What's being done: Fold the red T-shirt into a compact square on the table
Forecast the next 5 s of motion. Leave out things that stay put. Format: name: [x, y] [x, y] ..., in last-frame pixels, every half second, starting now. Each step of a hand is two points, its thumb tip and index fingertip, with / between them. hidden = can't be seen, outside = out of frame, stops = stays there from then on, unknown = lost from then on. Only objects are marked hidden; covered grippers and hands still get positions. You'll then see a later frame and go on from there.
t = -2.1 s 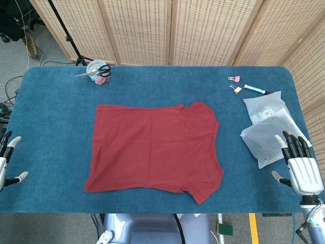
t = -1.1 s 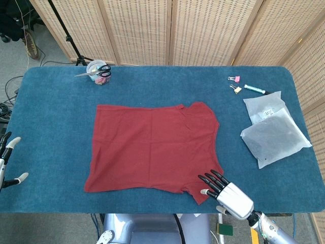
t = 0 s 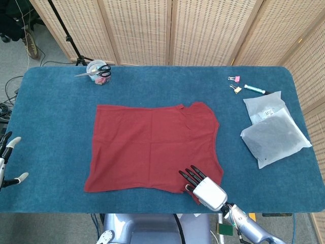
left robot hand: [27, 174]/[20, 138] [31, 176]/[26, 140] [39, 180]/[37, 145] [56, 188]/[58, 159] [73, 193]/[77, 173] [81, 192]/[84, 174] [86, 190]/[89, 176] [88, 187]/[89, 178] [87, 185]/[87, 180] [87, 183]/[86, 179] [85, 186]/[85, 182]
right robot hand: [200, 200]/[187, 189] [196, 197]/[187, 190] [193, 195]/[188, 191] [192, 192]/[189, 190] [194, 190]/[191, 188] [196, 188]/[193, 187] [197, 188]/[194, 186] [199, 187]/[196, 185] [202, 185]/[199, 184] [203, 185]/[200, 183] [203, 191]/[200, 189]

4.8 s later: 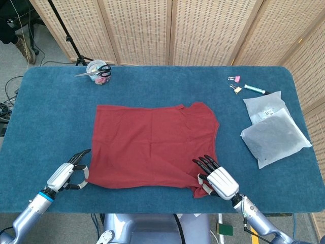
red T-shirt: [155, 147] [153, 153] [151, 163] [149, 173] [149, 177] [151, 170] [153, 162] [154, 158] [154, 154] [154, 152] [154, 151]
left robot hand: [87, 182]/[86, 178] [83, 193]/[83, 189] [78, 205]/[78, 201] [73, 216]/[74, 212] [72, 221]/[73, 217] [76, 200]/[76, 196] [82, 167]/[81, 163] [86, 150]/[85, 147] [86, 143]/[85, 140] [87, 141]/[87, 138] [86, 133]/[92, 122]
right robot hand: [204, 186]/[201, 184] [203, 198]/[199, 197] [205, 213]/[201, 212] [209, 223]/[205, 221] [211, 226]/[208, 225] [211, 205]/[208, 203] [205, 175]/[203, 173] [199, 154]/[196, 152] [200, 140]/[197, 138] [202, 134]/[200, 132] [208, 133]/[201, 115]

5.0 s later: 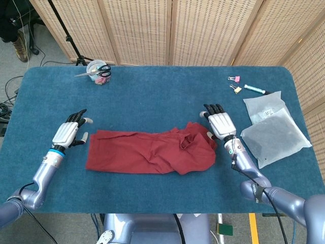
red T-shirt: [154, 151] [154, 151] [154, 151] [154, 151] [154, 151] [154, 151] [154, 151] [154, 151] [154, 151] [154, 151] [145, 153]
left robot hand: [86, 133]/[92, 122] [80, 138]/[83, 117] [67, 147]/[71, 123] [62, 163]/[68, 140] [67, 169]/[74, 148] [80, 172]/[89, 155] [86, 173]/[94, 160] [90, 172]/[96, 164] [90, 170]/[94, 165] [89, 167]/[92, 164] [71, 159]/[75, 156]
right robot hand: [208, 133]/[201, 115] [225, 135]/[220, 104] [252, 153]/[255, 117] [262, 166]/[269, 128] [264, 168]/[273, 131] stops

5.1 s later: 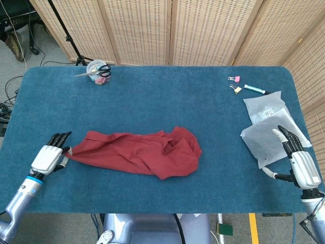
red T-shirt: [143, 153] [103, 151] [87, 150] [85, 150] [101, 152] [103, 154] [102, 155] stops
left robot hand: [67, 158]/[71, 154] [24, 142]/[29, 139] [10, 133]/[15, 129] [35, 132]/[42, 126] [81, 151]/[88, 147] [98, 163]/[106, 161] [114, 172]/[121, 171] [116, 176]/[125, 166] [109, 177]/[120, 151] [93, 172]/[102, 146] [93, 171]/[101, 150]

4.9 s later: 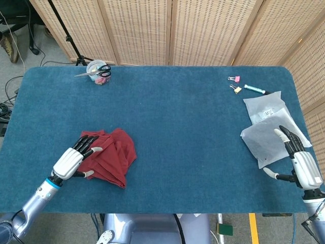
left robot hand: [93, 172]/[102, 149] [93, 169]/[99, 153] [93, 165]/[97, 157] [93, 164]/[96, 159] [95, 161]/[97, 157] [106, 155]/[109, 151] [119, 152]/[122, 149] [128, 148]/[130, 144] [134, 145]/[137, 142] [139, 144]/[151, 131] [142, 144]/[158, 122]

